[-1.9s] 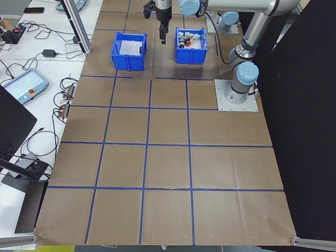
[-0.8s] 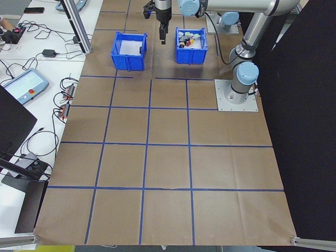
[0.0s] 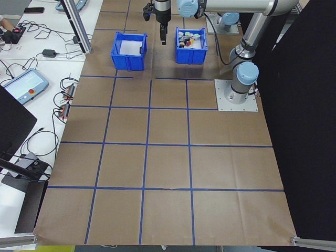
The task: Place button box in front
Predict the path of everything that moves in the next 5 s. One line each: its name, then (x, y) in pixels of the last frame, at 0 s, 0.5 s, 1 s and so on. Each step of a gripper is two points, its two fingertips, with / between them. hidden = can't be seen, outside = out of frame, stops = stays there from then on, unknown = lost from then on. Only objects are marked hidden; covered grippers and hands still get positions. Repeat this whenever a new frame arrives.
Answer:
blue bin of colored buttons: (191, 46) (191, 46) (191, 46) (191, 46) (191, 46) (191, 46) (191, 46) (191, 46) (190, 46) (185, 46) (172, 45)
blue bin with white liner: (129, 51) (129, 51) (129, 51) (129, 51) (129, 51) (129, 51) (129, 49) (129, 46) (130, 39) (133, 19) (145, 7)
left gripper: outside outside outside (138, 6)/(151, 9) (138, 27)/(152, 28) (139, 46)/(153, 47) (140, 43)/(150, 44) (141, 40)/(147, 40) (142, 31)/(145, 32) (145, 9)/(147, 10) outside
right gripper: (164, 45)/(164, 41) (172, 41)/(177, 40) (179, 38)/(190, 38) (187, 35)/(201, 36) (192, 35)/(206, 36) (198, 36)/(212, 36) (200, 38)/(210, 38) (202, 40)/(208, 40) (202, 40)/(205, 40) (198, 38)/(201, 38) (188, 37)/(190, 37)

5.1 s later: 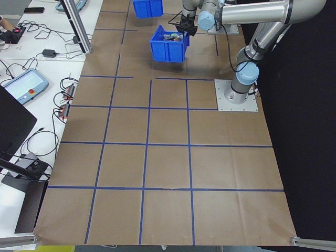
blue bin of colored buttons: (169, 45) (145, 42) (130, 39) (121, 37) (112, 35) (108, 35) (109, 36) (113, 38) (124, 42) (131, 44) (131, 44)
blue bin with white liner: (148, 4) (159, 6) (165, 7) (168, 7) (171, 6) (171, 7) (171, 7) (172, 11) (177, 21) (179, 28) (180, 33)
right gripper: (185, 37)/(187, 37) (154, 31)/(157, 30) (137, 27)/(140, 27) (128, 25)/(131, 24) (119, 23)/(121, 22) (115, 23)/(118, 22) (116, 23)/(119, 22) (121, 23)/(123, 23) (132, 25)/(135, 25) (139, 26)/(144, 28) (141, 27)/(148, 34)

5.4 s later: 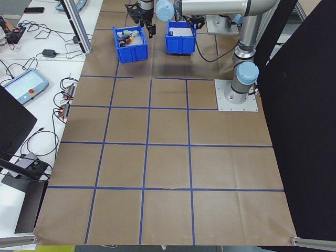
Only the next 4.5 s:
left gripper: (194, 29)/(196, 29) (193, 31)/(196, 31) (192, 32)/(195, 32) (190, 33)/(194, 33) (183, 29)/(195, 32) (179, 17)/(192, 19) outside outside outside outside
right gripper: (142, 27)/(151, 38) (149, 31)/(155, 36) (155, 34)/(158, 34) (161, 37)/(162, 33) (163, 37)/(164, 33) stops

